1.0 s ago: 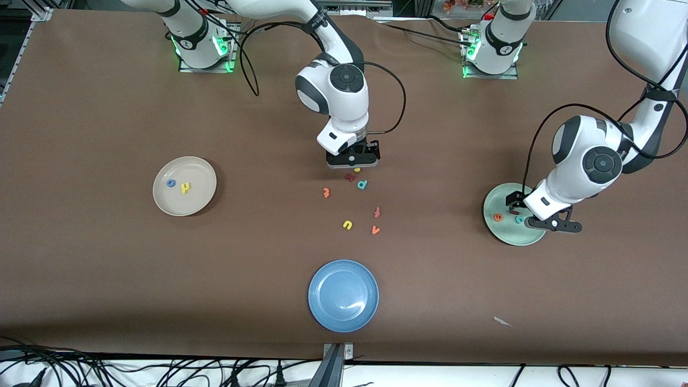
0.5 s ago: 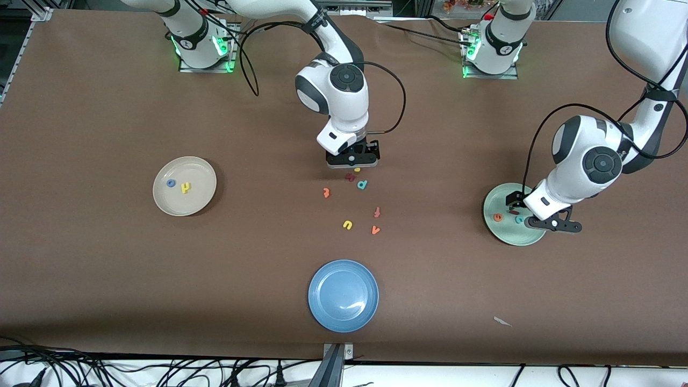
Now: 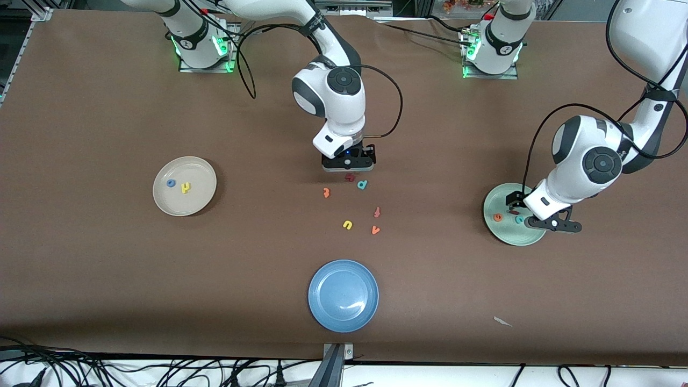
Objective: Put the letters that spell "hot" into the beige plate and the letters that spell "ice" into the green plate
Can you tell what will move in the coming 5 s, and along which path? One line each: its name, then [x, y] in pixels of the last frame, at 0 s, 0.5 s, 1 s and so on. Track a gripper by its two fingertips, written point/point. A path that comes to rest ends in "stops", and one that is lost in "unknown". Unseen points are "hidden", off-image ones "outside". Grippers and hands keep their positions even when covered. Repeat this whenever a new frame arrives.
robot's left gripper: [512, 206]/[542, 210] [512, 206]/[542, 210] [511, 208]/[541, 212] [512, 208]/[542, 212] [514, 209]/[544, 211] [516, 209]/[547, 211] [517, 209]/[547, 211] [520, 210]/[550, 211] [520, 210]/[550, 211] [520, 210]/[550, 211] [525, 209]/[556, 211]
robot's right gripper: [335, 170]/[364, 169] [339, 165]/[367, 163] [335, 168]/[363, 169] [332, 171]/[360, 172] [332, 171]/[360, 172] [327, 174]/[356, 177] [315, 182]/[343, 185] [315, 186]/[341, 189] [318, 192]/[331, 193] stops

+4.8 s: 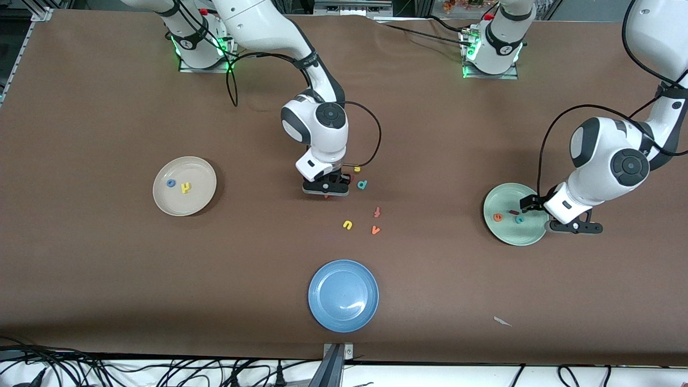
orange letter t: [326, 192] [326, 192] [326, 192] hidden hidden hidden hidden hidden [192, 183] stops
robot's left gripper: [524, 209]/[554, 211] [525, 209]/[556, 211] [525, 209]/[556, 211] [525, 209]/[556, 211] [525, 210]/[556, 212] [525, 210]/[555, 212] [528, 201]/[559, 203] [548, 191]/[582, 191] [558, 181]/[594, 179] [574, 144]/[615, 142] [576, 137]/[618, 136]
robot's right gripper: [320, 193]/[333, 194] [324, 194]/[329, 194] [324, 194]/[330, 195] [306, 197]/[312, 197] [236, 193]/[242, 193] [181, 186]/[188, 185] [178, 183]/[184, 182] [186, 183]/[197, 181] [130, 184]/[159, 183] [76, 185]/[111, 184] [80, 179]/[116, 181]

